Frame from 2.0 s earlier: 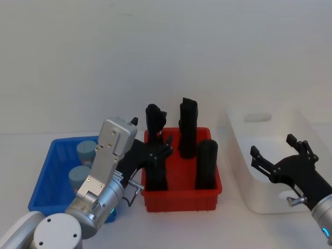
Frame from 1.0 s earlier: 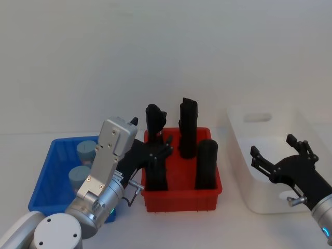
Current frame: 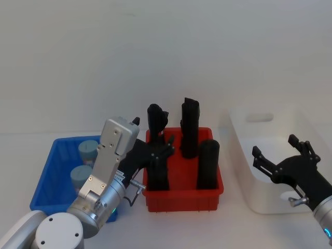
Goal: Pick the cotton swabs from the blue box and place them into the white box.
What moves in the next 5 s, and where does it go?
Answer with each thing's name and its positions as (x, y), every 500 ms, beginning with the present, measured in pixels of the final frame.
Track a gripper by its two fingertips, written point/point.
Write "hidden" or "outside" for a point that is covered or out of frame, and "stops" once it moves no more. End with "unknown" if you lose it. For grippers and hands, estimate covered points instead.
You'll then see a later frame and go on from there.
robot's right gripper: (254, 150)/(289, 139) (254, 150)/(289, 139) (254, 150)/(289, 139) (253, 150)/(287, 138) (250, 149)/(284, 136) (255, 148)/(290, 136) (257, 155)/(291, 142) (246, 159)/(278, 144) (236, 165)/(268, 150) (221, 167)/(252, 153) (211, 162)/(242, 148)

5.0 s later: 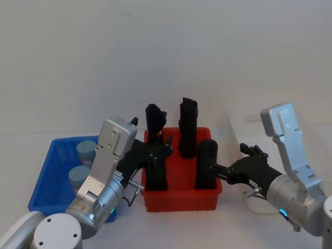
black cylindrical roll: (206, 168) (206, 168) (206, 168) (206, 168) (205, 168) (207, 165) (212, 140) (243, 99) (266, 94) (289, 88) (293, 109)
robot's right gripper: (211, 162)/(242, 148) (203, 165)/(233, 151) (193, 166)/(222, 152) (190, 166)/(218, 153) (196, 163)/(211, 156) (197, 160)/(210, 154) (204, 131)/(218, 126) (240, 88)/(256, 85) (287, 65)/(305, 63) (295, 66)/(313, 64) (287, 69)/(320, 66)

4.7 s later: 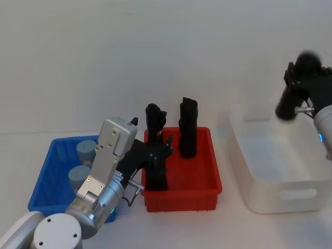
black cylindrical roll: (298, 86) (291, 125) (285, 156) stops
robot's left gripper: (136, 123)/(169, 139) (136, 123)/(169, 139) (122, 125)/(156, 140) (84, 140)/(120, 152) (54, 167)/(91, 175) (58, 163)/(94, 173) (74, 160)/(106, 173) (74, 159)/(105, 172) (74, 159)/(105, 172) (67, 158)/(99, 170) (66, 161)/(97, 170)
robot's right gripper: (293, 67)/(315, 65) (284, 69)/(323, 66) stops

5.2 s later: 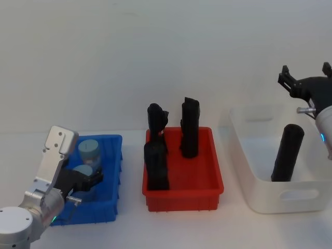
cotton swab jar with blue lid: (82, 184) (82, 184) (82, 184) (82, 184) (82, 184) (82, 183) (83, 161) (94, 134) (125, 115) (148, 101) (160, 89)
robot's left gripper: (65, 163)/(96, 173) (61, 169)/(91, 178) (66, 174)/(95, 183) (68, 175)/(96, 184) (73, 176)/(93, 182) (73, 175)/(93, 182) (72, 151)/(93, 157) (82, 120)/(104, 127) (115, 99)/(136, 109) (139, 89)/(160, 101) (152, 77)/(172, 89)
robot's right gripper: (284, 70)/(323, 66) (284, 70)/(323, 66) (284, 70)/(323, 66) (284, 70)/(323, 66) (284, 70)/(323, 66) (284, 70)/(323, 66) (284, 70)/(323, 66) (278, 71)/(317, 66) (256, 78)/(292, 69) (230, 96)/(261, 81) (208, 117)/(233, 95)

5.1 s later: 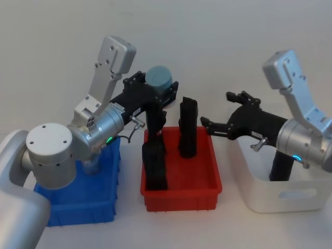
cotton swab jar with blue lid: (162, 87) (164, 87) (164, 92) (161, 86) (160, 85) (165, 86) (172, 88) (176, 90) (179, 92) (180, 93) (181, 94)
robot's left gripper: (154, 75)/(174, 87) (157, 76)/(176, 87) (158, 81)/(177, 92) (155, 74)/(175, 85) (150, 74)/(171, 83) (156, 76)/(176, 86) (163, 74)/(184, 85) (169, 78)/(189, 89) (172, 81)/(192, 92) stops
robot's right gripper: (204, 121)/(228, 97) (194, 123)/(216, 94) (192, 112)/(215, 82) (187, 120)/(209, 90) (183, 119)/(207, 91) (178, 118)/(202, 90) (177, 120)/(201, 92) (175, 118)/(199, 91) (174, 116)/(199, 89) (175, 116)/(199, 89) (173, 117)/(197, 90)

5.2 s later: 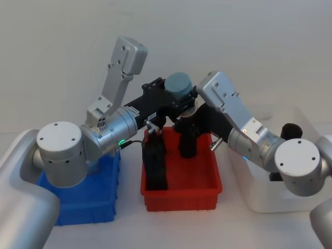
cotton swab jar with blue lid: (182, 94) (182, 94) (183, 94) (197, 90) (219, 83) (242, 76) (276, 72) (311, 72) (310, 74) (285, 73) (282, 72)
robot's right gripper: (173, 117)/(196, 90) (176, 114)/(193, 94) (177, 112)/(192, 95) (177, 112)/(192, 95) (191, 105)/(207, 89) (225, 92)/(245, 79) (266, 83)/(289, 75) (302, 83)/(327, 80) (296, 85)/(320, 82) (271, 84)/(293, 80) (269, 84)/(291, 80)

